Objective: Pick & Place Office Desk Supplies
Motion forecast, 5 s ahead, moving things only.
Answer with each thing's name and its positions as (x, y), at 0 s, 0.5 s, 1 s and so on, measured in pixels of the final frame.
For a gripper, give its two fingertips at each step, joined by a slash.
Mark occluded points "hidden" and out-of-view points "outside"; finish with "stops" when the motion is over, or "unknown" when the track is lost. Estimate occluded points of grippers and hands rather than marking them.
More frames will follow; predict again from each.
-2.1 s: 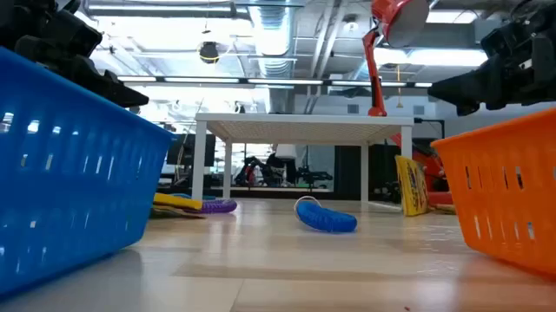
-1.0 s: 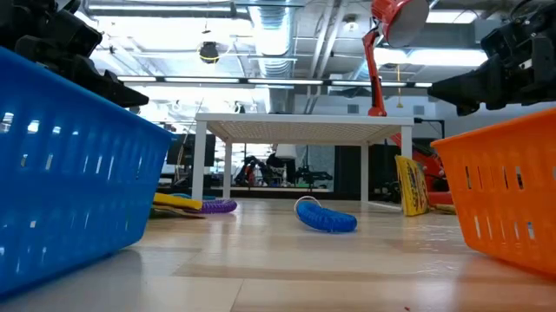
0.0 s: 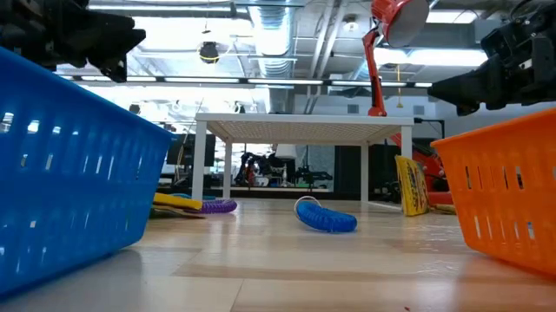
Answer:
robot's left gripper: (146, 35)/(136, 26) (153, 29)/(147, 21) (165, 61)/(160, 52) outside outside outside outside outside outside stops
robot's right gripper: (431, 88)/(428, 91) (431, 80)/(427, 83) (460, 23)/(451, 32) outside/(501, 1) outside outside (491, 64)/(467, 65) (449, 115)/(406, 97) (444, 135)/(394, 121) (439, 163)/(396, 152) (427, 175)/(390, 164)

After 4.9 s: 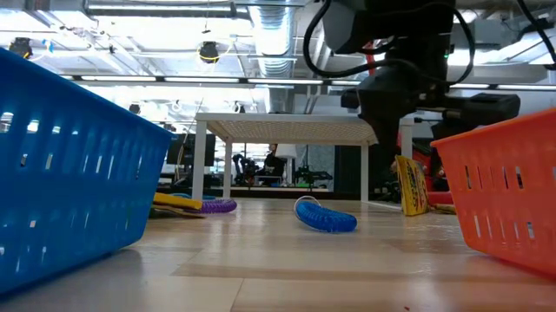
yellow crayon box: (412, 185) (414, 185) (460, 147) (506, 108) (553, 69) hidden hidden hidden hidden hidden hidden
robot's right gripper: (431, 174)/(392, 164) (422, 176)/(403, 171) (428, 173)/(424, 172) (459, 123)/(453, 122) outside outside outside outside outside outside outside

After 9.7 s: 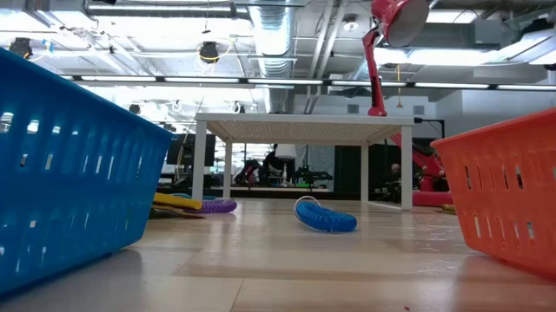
robot's right gripper: outside outside outside outside outside outside outside (551, 125)/(551, 117) (508, 151)/(522, 149) (483, 181)/(497, 183) (465, 211)/(477, 211)

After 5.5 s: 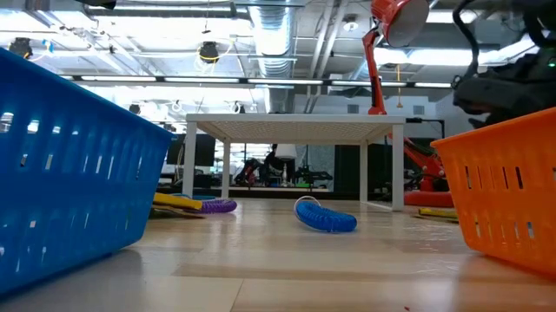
yellow crayon box: (449, 215) (449, 215) (449, 215) (449, 216) (441, 219) (429, 220) (432, 221) (420, 219) (420, 219) (432, 222) (423, 219)
robot's left gripper: outside outside outside outside (222, 16)/outside (225, 48)/(212, 41) (260, 87)/(251, 93) (266, 87)/(259, 94) (265, 85)/(256, 91) stops
robot's right gripper: (476, 195)/(488, 199) (484, 193)/(495, 195) (508, 198)/(520, 200) (507, 211)/(519, 213) (465, 203)/(476, 208) (442, 199)/(452, 204) (475, 209)/(485, 215) (416, 198)/(427, 204) (421, 200)/(429, 206) (479, 211)/(488, 217) (472, 209)/(484, 216)

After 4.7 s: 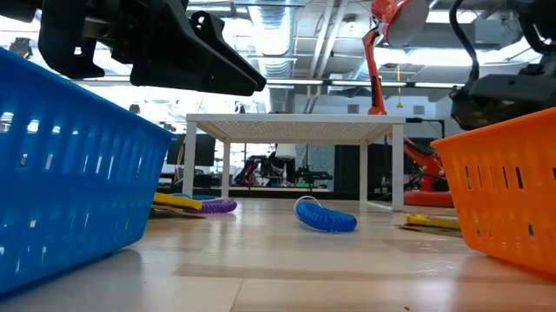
yellow crayon box: (441, 223) (411, 217) (369, 216) (350, 217) (330, 204) (332, 141) (331, 112) (327, 95) (324, 80) (325, 72) (333, 57)
blue coil keychain: (326, 218) (326, 218) (313, 218) (293, 221) (283, 228) stops
robot's left gripper: (264, 85)/(254, 90) (264, 83)/(253, 87) (261, 79)/(247, 83) (262, 77)/(248, 80) (260, 77)/(247, 80) (258, 87)/(247, 91) (283, 98)/(287, 89) (305, 92)/(300, 54) (304, 66)/(300, 46) (306, 55)/(304, 48) (310, 46)/(309, 43)
robot's right gripper: (494, 214)/(503, 220) (433, 210)/(445, 215) (383, 203)/(394, 213) (391, 214)/(392, 214) (374, 189)/(374, 189) (373, 104)/(373, 104) (379, 82)/(379, 82) (369, 50)/(369, 50) (368, 49)/(368, 49) (362, 36)/(362, 36) outside

